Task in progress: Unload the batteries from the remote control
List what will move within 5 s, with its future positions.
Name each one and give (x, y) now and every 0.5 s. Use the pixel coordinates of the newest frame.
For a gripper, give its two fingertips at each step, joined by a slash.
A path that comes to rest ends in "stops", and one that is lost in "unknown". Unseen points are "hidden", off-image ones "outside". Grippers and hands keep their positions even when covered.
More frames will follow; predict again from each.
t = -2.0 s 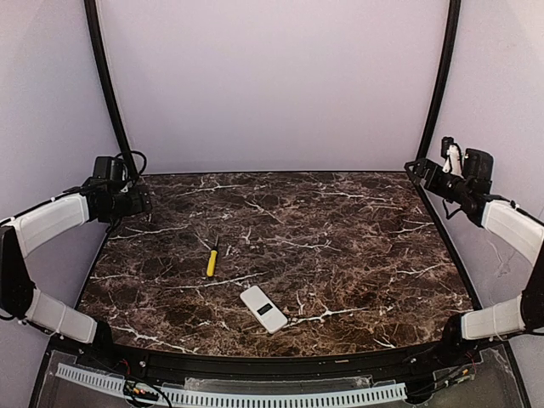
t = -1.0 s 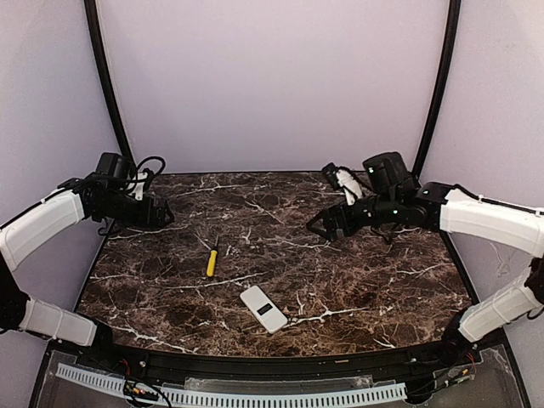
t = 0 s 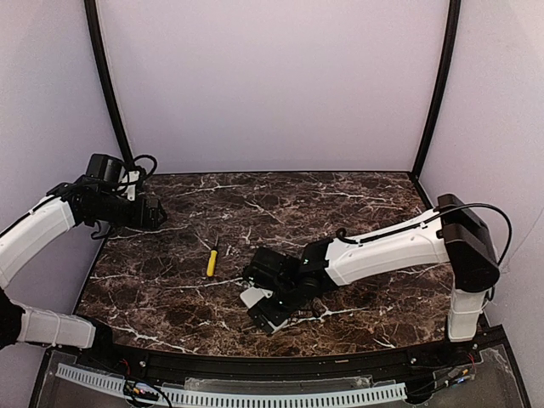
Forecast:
white remote control: (264, 309) (263, 310) (263, 311) (262, 309) (264, 281) (263, 256) (254, 238) (246, 219) (239, 221) (235, 223) (234, 222)
robot's left gripper: (137, 217)/(167, 217) (136, 217)/(165, 217) (135, 217)/(164, 217) (135, 217)/(165, 218) (139, 221)/(168, 222) (157, 221)/(182, 221) (180, 205)/(198, 199) (206, 212)/(218, 204) (220, 217)/(228, 208) (228, 220)/(233, 213) (233, 220)/(234, 218)
robot's right gripper: (256, 324)/(284, 299) (264, 329)/(289, 307) (267, 328)/(285, 311) (268, 325)/(283, 310) (270, 306)/(284, 291) (275, 264)/(288, 250) (265, 233)/(277, 217) (257, 234)/(267, 216) (250, 239)/(258, 220) (247, 239)/(255, 219) (245, 238)/(252, 218)

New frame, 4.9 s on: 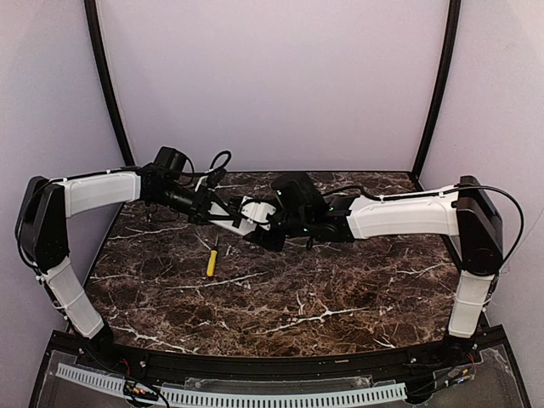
white remote control: (234, 222) (234, 222) (230, 219) (235, 213) (242, 204) (252, 197) (265, 200) (278, 202) (282, 203) stops
white battery cover: hidden hidden (246, 224) (251, 218) (258, 207) (269, 199) (282, 200) (296, 202) (300, 203) stops
robot's left gripper: (232, 221)/(234, 217) (232, 221)/(234, 218) (232, 221)/(234, 219) (233, 216)/(235, 214) (241, 207)/(242, 204) (248, 194)/(248, 190) (269, 202)/(269, 197) (278, 206)/(278, 201) stops
robot's right gripper: (245, 238)/(252, 218) (245, 238)/(253, 217) (239, 237)/(255, 203) (253, 228)/(272, 198) (295, 192)/(315, 186) (315, 178)/(326, 191) (305, 186)/(314, 203) (297, 195)/(304, 208) (297, 201)/(301, 209) stops

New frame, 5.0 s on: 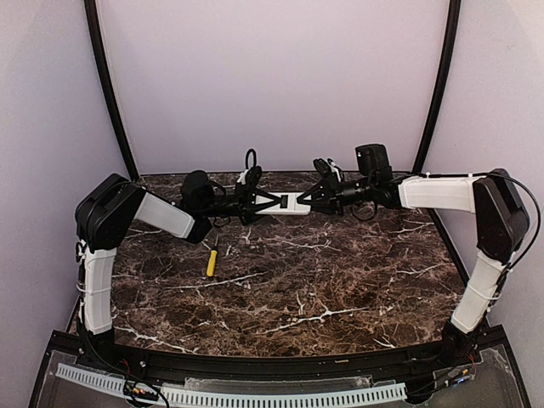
white remote control: (283, 203) (284, 202) (285, 202) (286, 208) (286, 207) (286, 204) (284, 202) (279, 200) (275, 196) (273, 196) (271, 206)
white battery cover: (301, 203) (302, 202) (303, 202) (303, 209) (304, 208) (304, 204) (303, 202) (300, 200) (301, 205) (293, 274) (288, 312)
robot's left gripper: (281, 206)/(280, 202) (281, 205)/(280, 200) (282, 204)/(281, 200) (283, 210)/(282, 206) (282, 210)/(282, 206) (282, 205)/(281, 201) (280, 203)/(279, 198) (276, 201)/(275, 196) (272, 199)/(271, 195) (271, 197)/(270, 193) (269, 201)/(269, 197)
robot's right gripper: (298, 202)/(299, 206) (297, 201)/(299, 206) (296, 201)/(300, 213) (297, 203)/(301, 211) (299, 207)/(301, 211) (300, 203)/(302, 207) (301, 201)/(304, 206) (303, 201)/(305, 205) (304, 203)/(308, 209) (306, 207)/(310, 212) (304, 205)/(312, 215)

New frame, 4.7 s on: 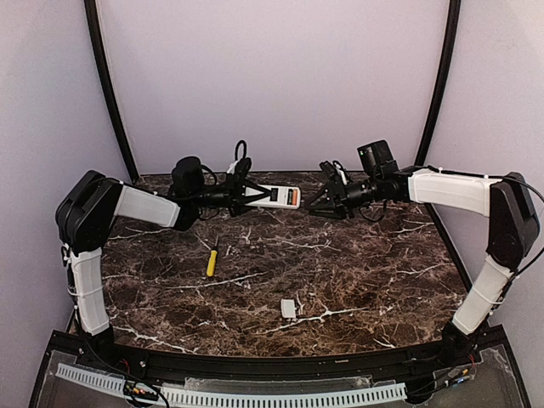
white remote control: (273, 196) (269, 214) (267, 229) (265, 241) (263, 251) (261, 253) (261, 254) stops
robot's left gripper: (270, 198)/(270, 194) (267, 210)/(268, 206) (264, 233)/(266, 229) (264, 242)/(265, 238) (260, 253)/(263, 250) (254, 256)/(265, 247) (248, 253)/(265, 243) (239, 254)/(258, 246) (229, 258)/(249, 250) (212, 246)/(234, 244) (197, 244)/(217, 246)
robot's right gripper: (306, 207)/(310, 212) (305, 206)/(314, 216) (302, 205)/(318, 217) (302, 210)/(319, 221) (302, 214)/(320, 224) (303, 217)/(321, 226) (304, 218)/(322, 226) (305, 219)/(323, 228) stops

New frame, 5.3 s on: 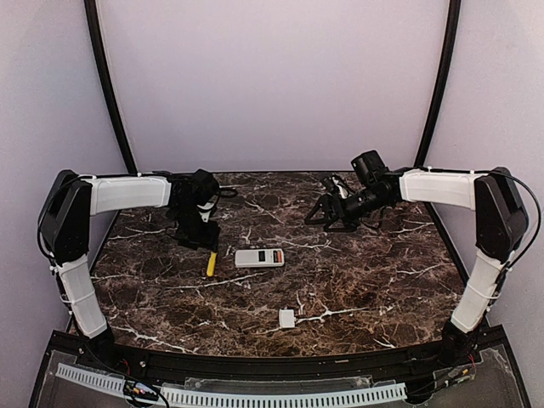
yellow-handled screwdriver: (212, 258) (212, 258) (212, 257) (212, 257) (216, 243) (233, 217) (253, 190) (265, 173) (267, 173) (267, 179) (274, 196)
robot's left gripper: (196, 248)/(216, 250) (201, 248)/(218, 251) (207, 254)/(218, 256) (210, 255)/(216, 256) (212, 244)/(218, 245) (235, 218)/(241, 218) (258, 189)/(262, 188) (266, 174)/(268, 171) (268, 169)/(269, 166) (268, 176)/(269, 172) (264, 189)/(270, 182)
robot's right gripper: (307, 222)/(325, 229) (307, 225)/(326, 232) (307, 226)/(326, 234) (308, 226)/(326, 233) (307, 225)/(326, 232) (305, 207)/(319, 213) (303, 193)/(309, 201) (278, 178)/(280, 187) (267, 183)/(269, 188) (266, 190)/(267, 192) (281, 209)/(282, 209)

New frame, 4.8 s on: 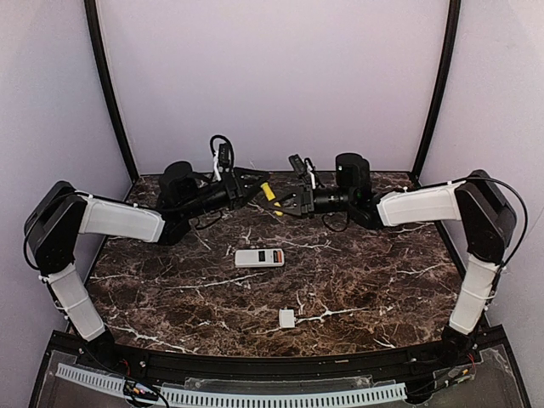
yellow-handled screwdriver: (267, 190) (285, 207) (287, 211) (288, 216) (286, 220) (286, 222) (286, 223) (285, 209) (282, 187) (282, 177) (285, 176)
robot's left gripper: (264, 184)/(268, 175) (266, 210)/(270, 205) (264, 209)/(265, 205) (269, 211)/(271, 208) (278, 216)/(279, 214) (280, 220)/(280, 218) (280, 221)/(280, 219) (280, 214)/(281, 213) (275, 181)/(275, 180) (277, 179)/(277, 177) (279, 178)/(279, 175)
robot's right gripper: (270, 205)/(271, 206) (292, 222)/(292, 222) (297, 227)/(297, 226) (297, 230)/(296, 229) (294, 233)/(294, 233) (294, 235)/(293, 234) (294, 236)/(293, 234) (301, 218)/(303, 213) (298, 191)/(304, 194) (293, 175)/(295, 181) (289, 170)/(290, 175)

